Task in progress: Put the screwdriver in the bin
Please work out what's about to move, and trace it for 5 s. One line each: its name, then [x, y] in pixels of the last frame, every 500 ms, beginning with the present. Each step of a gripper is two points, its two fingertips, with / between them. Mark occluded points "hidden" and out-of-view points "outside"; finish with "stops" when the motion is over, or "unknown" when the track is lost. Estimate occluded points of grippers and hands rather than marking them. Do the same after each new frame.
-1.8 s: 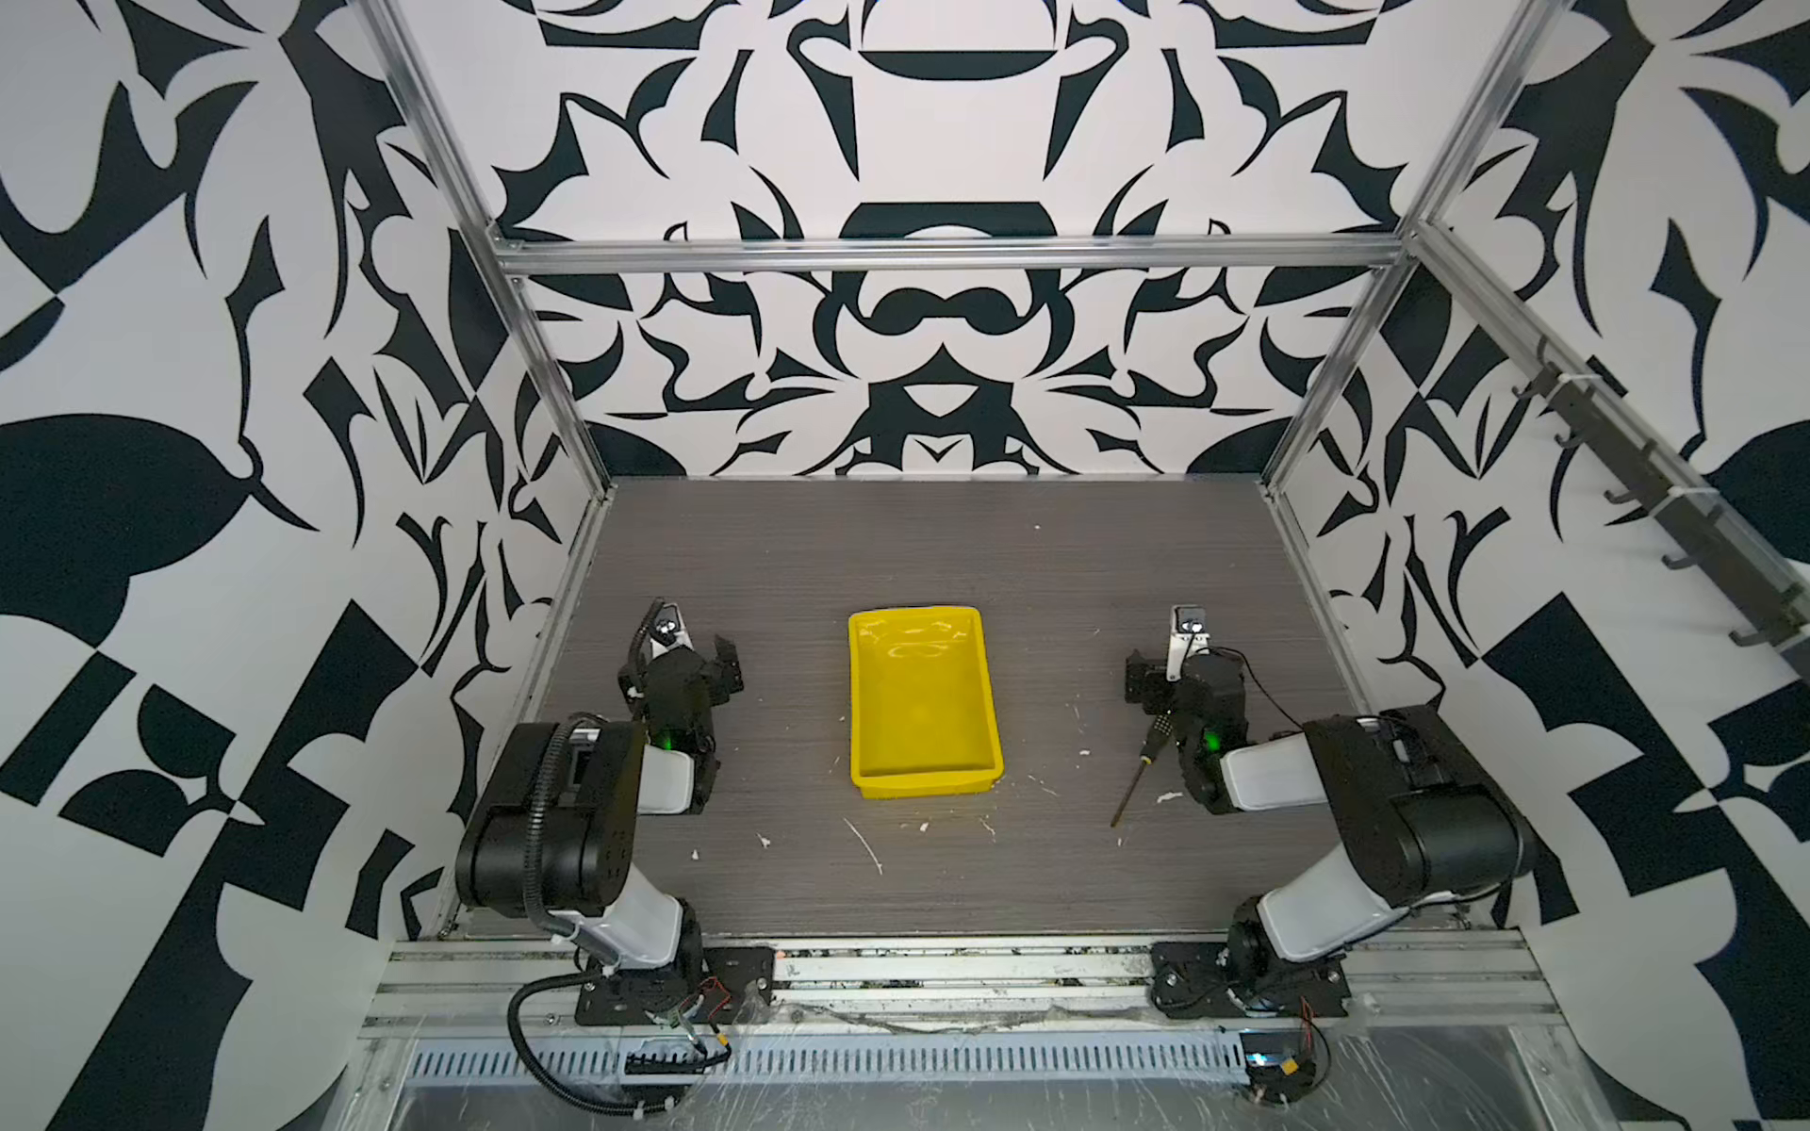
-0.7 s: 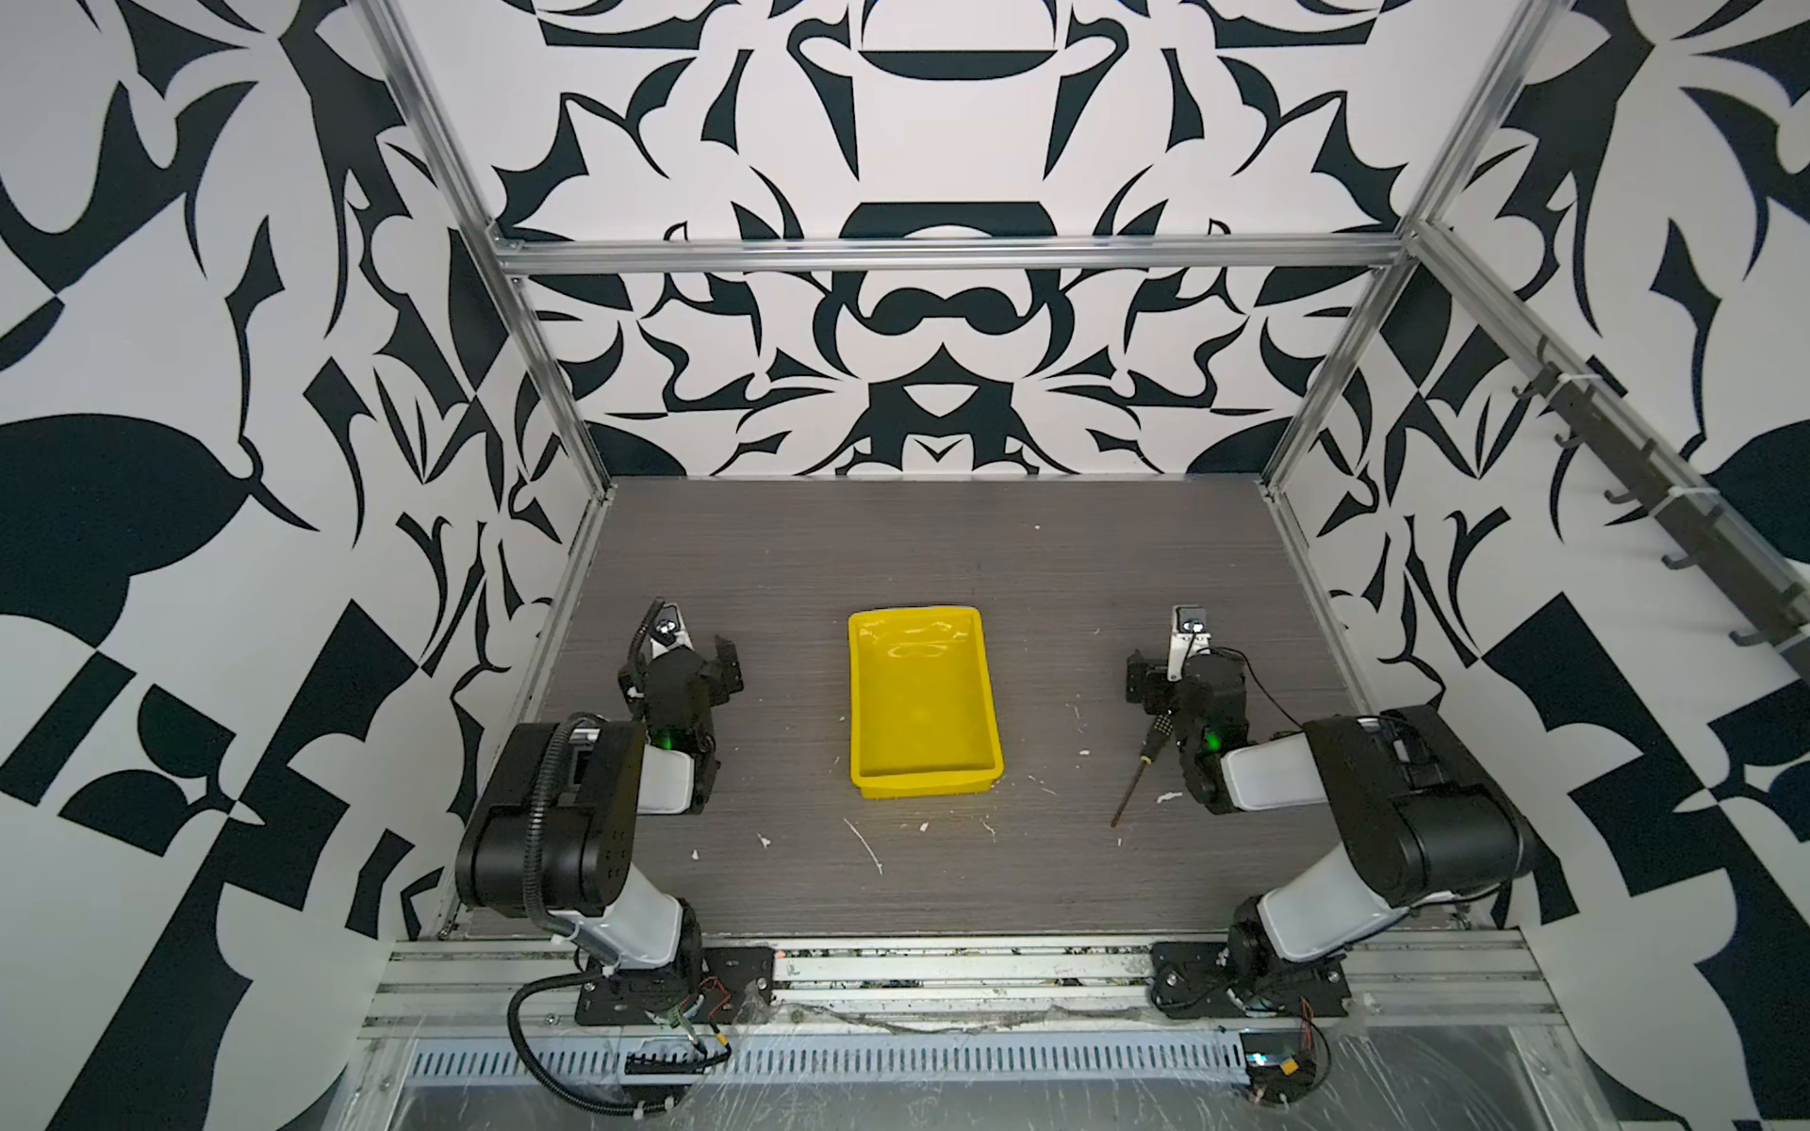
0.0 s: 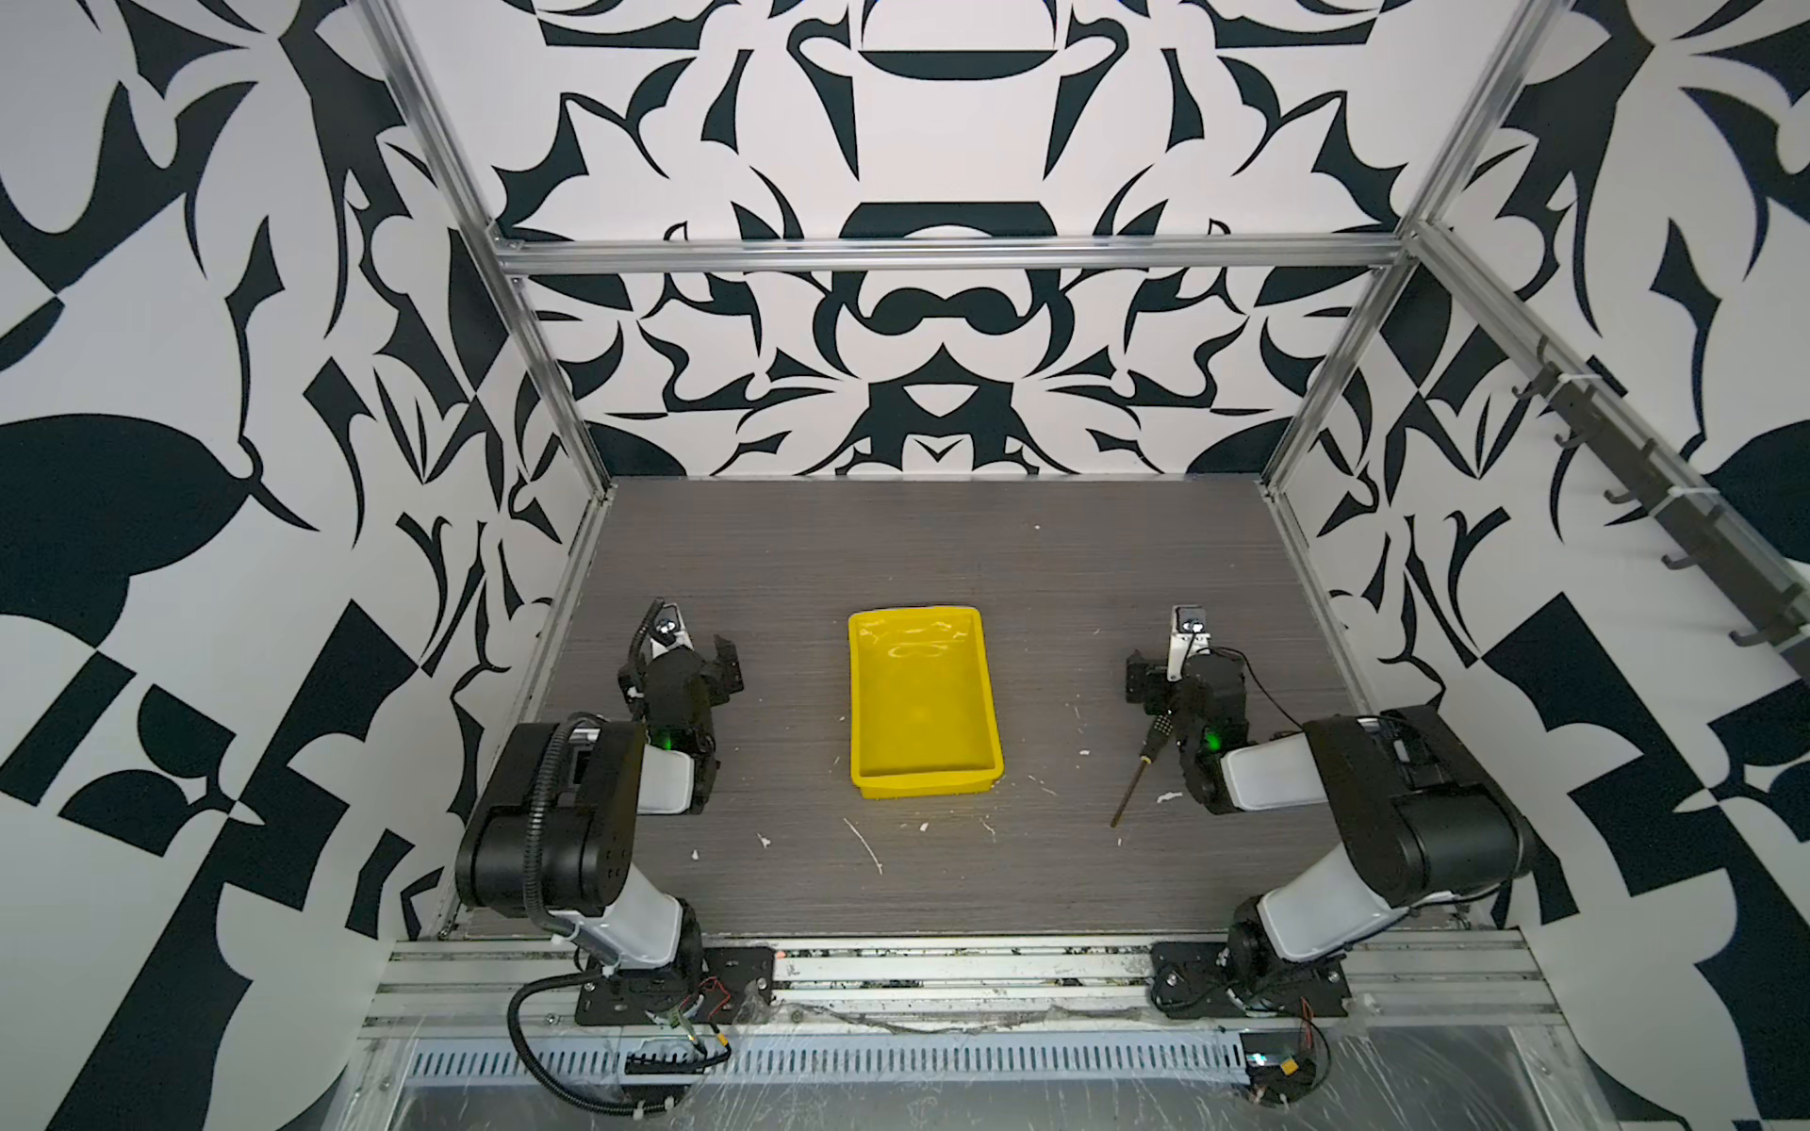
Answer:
left gripper: [648, 639]/[721, 639] [648, 639]/[721, 639] [667, 650]/[739, 643] [679, 674]/[748, 659] [676, 714]/[740, 689] [666, 733]/[725, 700] [658, 744]/[714, 707] stops
right gripper: [1137, 656]/[1210, 656] [1137, 656]/[1210, 656] [1135, 656]/[1210, 656] [1130, 640]/[1206, 640] [1140, 652]/[1210, 661] [1151, 711]/[1213, 724] [1146, 740]/[1203, 751] [1139, 743]/[1192, 758] [1132, 741]/[1182, 758] [1133, 742]/[1173, 756] [1150, 742]/[1167, 751]

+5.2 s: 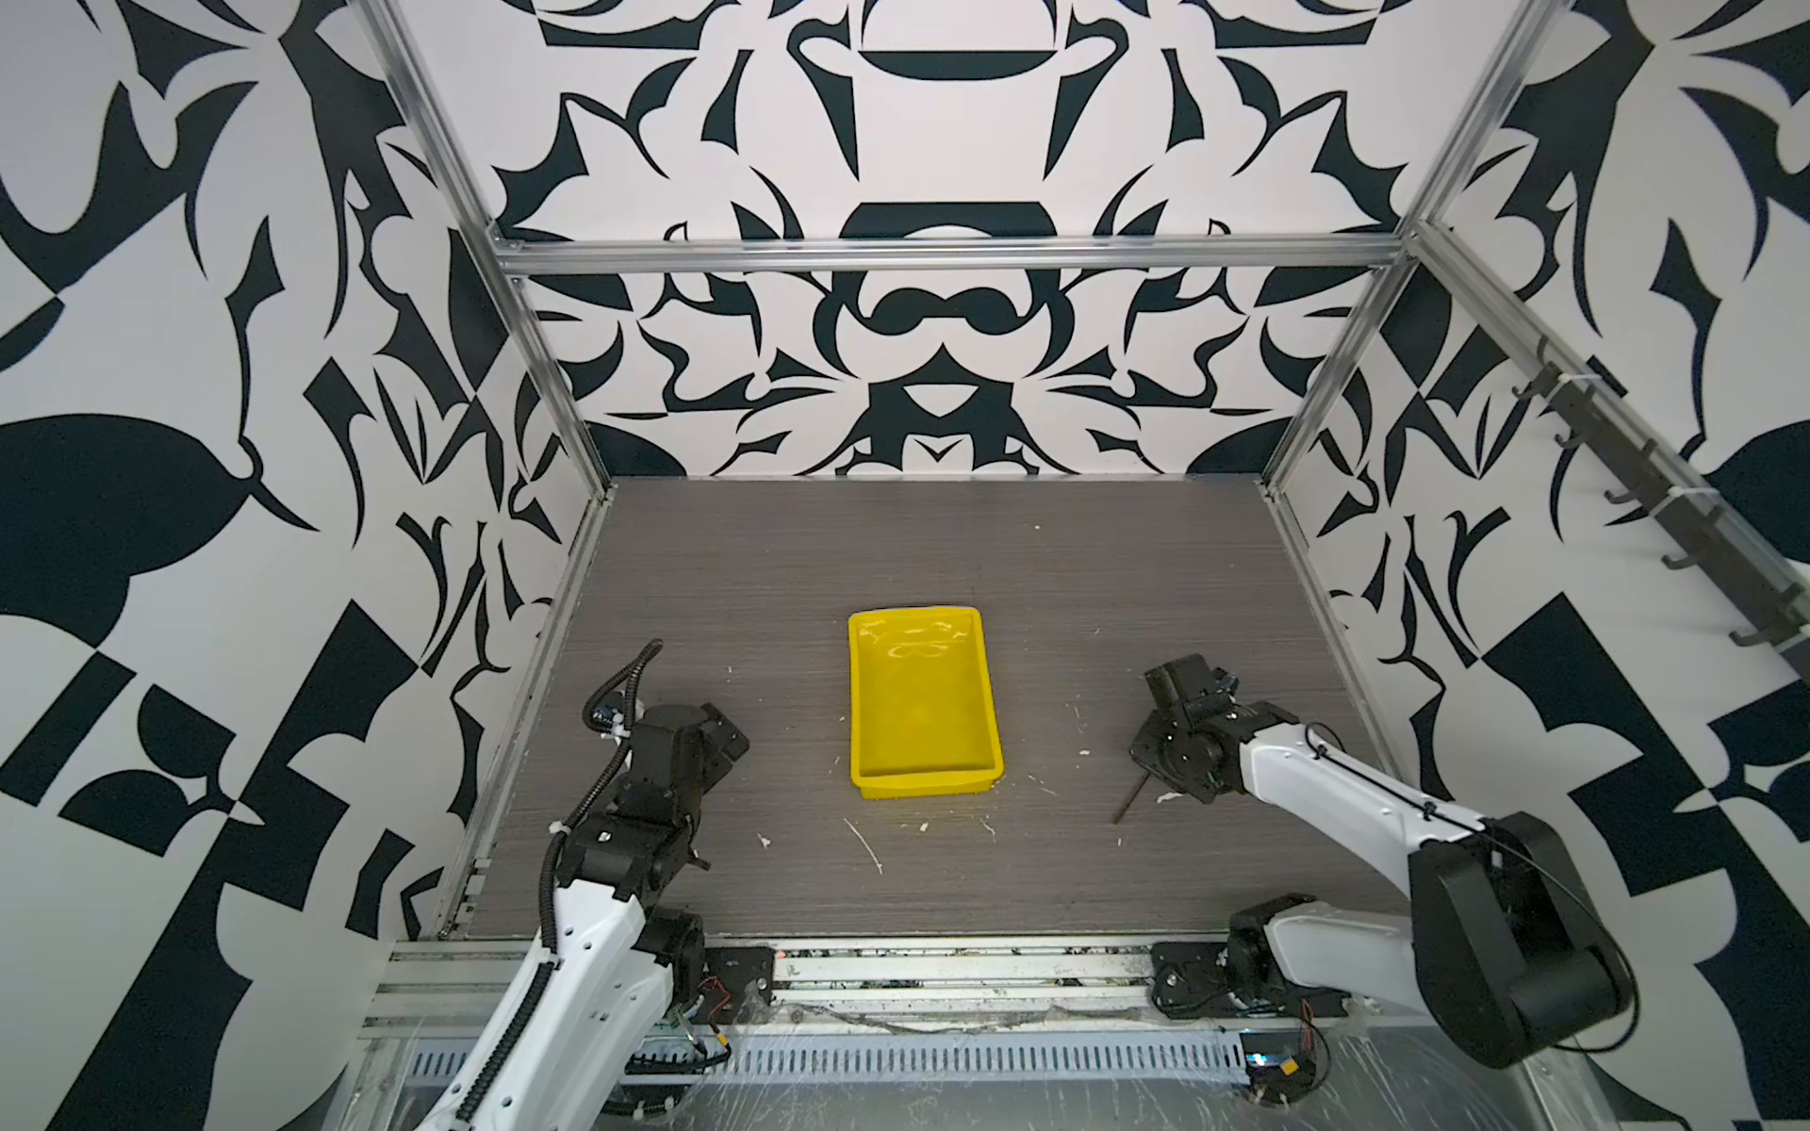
black-handled screwdriver: [1148, 766] [1131, 732] [995, 687] [933, 705] stops
right gripper: [1154, 741]/[1171, 749] [1131, 710]/[1148, 715] [990, 664]/[1010, 667] [925, 682]/[945, 682] [914, 687]/[934, 687] [901, 678]/[939, 678] [937, 664]/[991, 662] [1061, 664]/[1128, 647] [1114, 664]/[1188, 647] [1143, 646]/[1218, 645] [1148, 642]/[1224, 647]

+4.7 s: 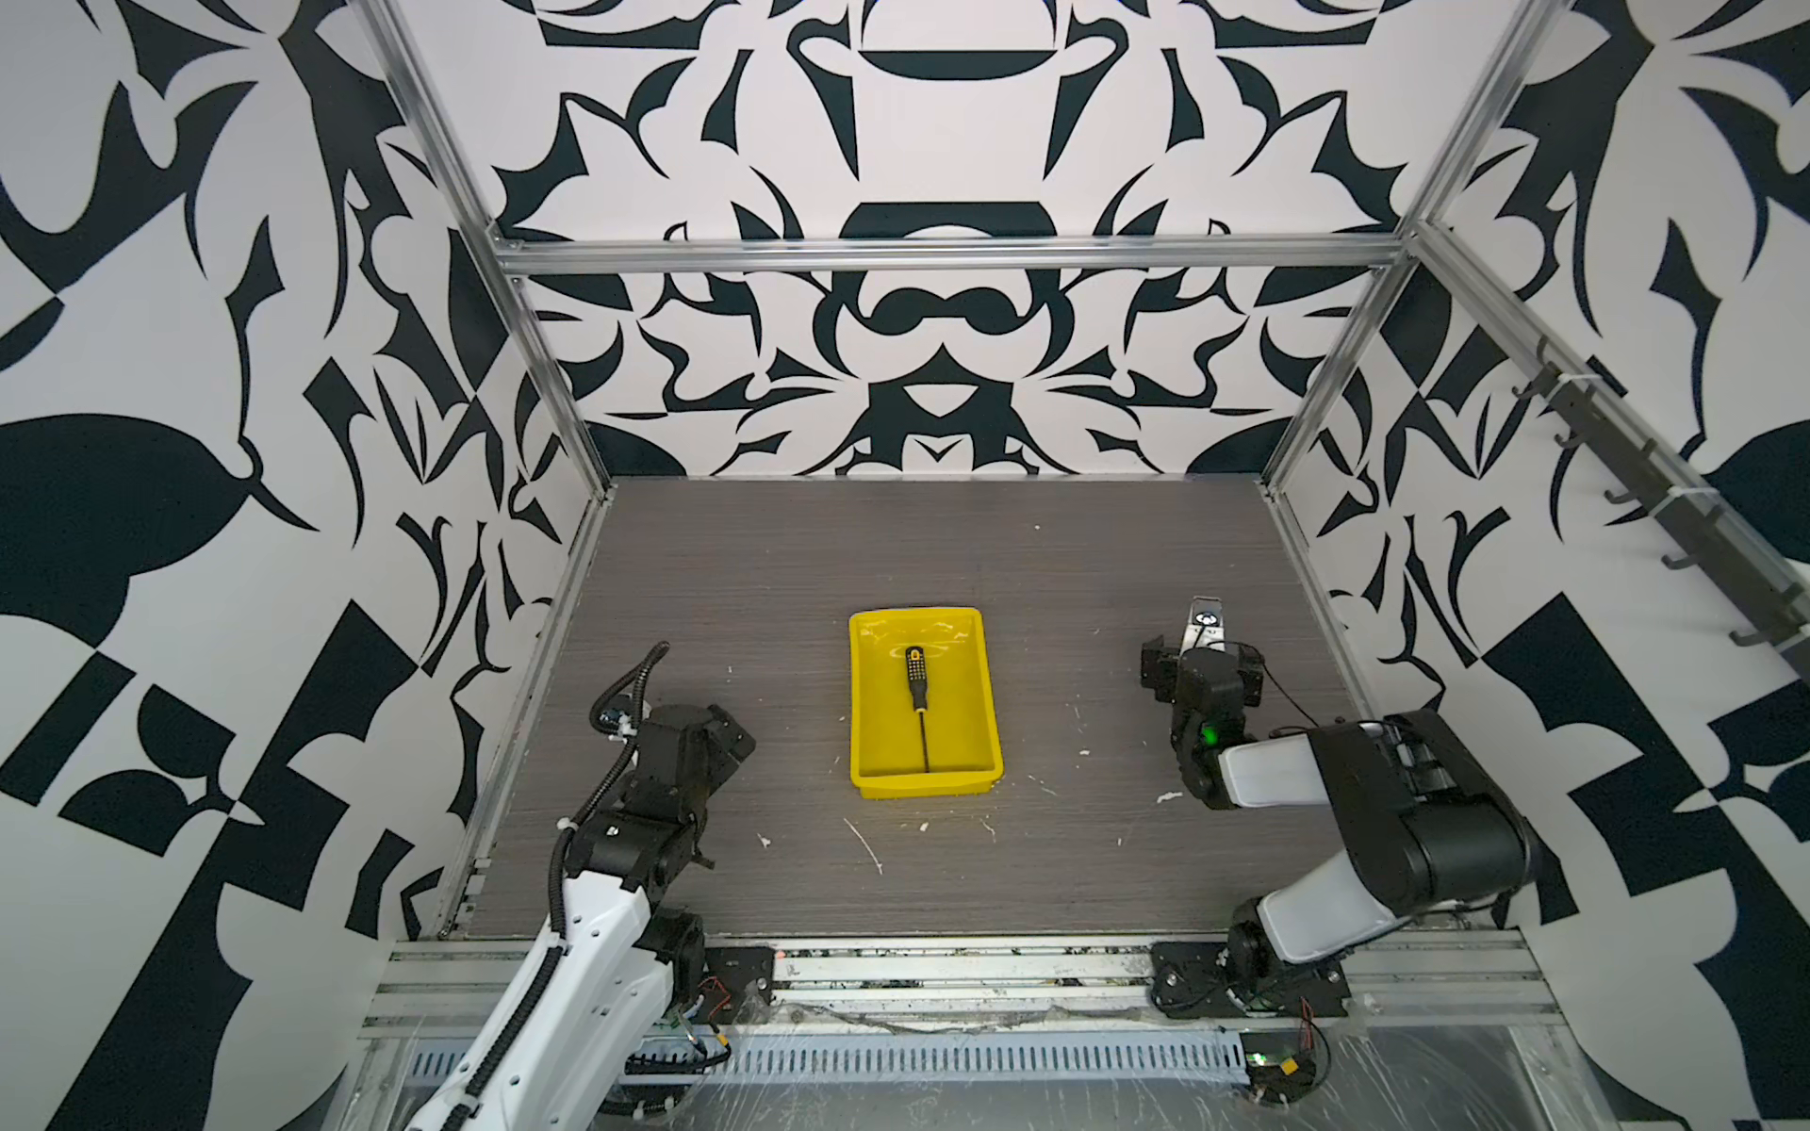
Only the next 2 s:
left gripper: [659, 746]/[715, 710] [648, 699]/[706, 664] [643, 664]/[706, 637] [644, 646]/[715, 632] [642, 659]/[715, 650]

